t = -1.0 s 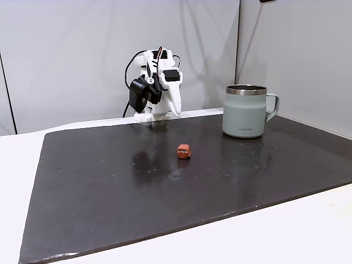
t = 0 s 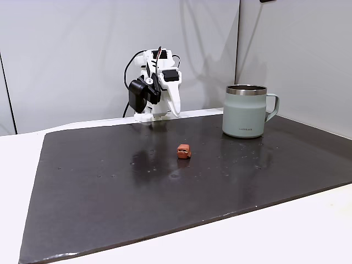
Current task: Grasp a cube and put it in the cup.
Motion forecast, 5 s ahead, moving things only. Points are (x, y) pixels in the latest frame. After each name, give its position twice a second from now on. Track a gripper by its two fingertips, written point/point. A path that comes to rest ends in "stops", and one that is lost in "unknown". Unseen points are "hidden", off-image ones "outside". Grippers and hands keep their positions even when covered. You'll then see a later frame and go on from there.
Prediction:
gripper: (176, 117)/(176, 117) (179, 98)/(179, 98) (181, 83)/(181, 83) (185, 89)/(185, 89) (191, 106)/(191, 106) (191, 118)/(191, 118) (184, 118)/(178, 121) (184, 130)/(178, 137) (183, 142)/(177, 151) (184, 149)/(179, 159) (187, 151)/(184, 159)

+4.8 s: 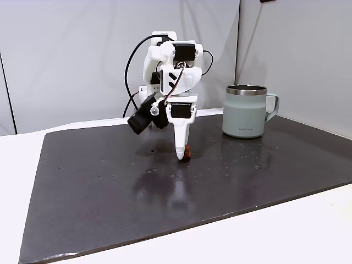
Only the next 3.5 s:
small red cube: (184, 151) (185, 146) (189, 121) (192, 78) (225, 61) hidden hidden hidden
gripper: (185, 151)/(180, 161) (186, 151)/(185, 154) (192, 131)/(191, 133) (190, 78)/(190, 77) (222, 61)/(224, 58) (241, 74)/(245, 72) (241, 80)/(245, 78) (239, 84)/(253, 80)

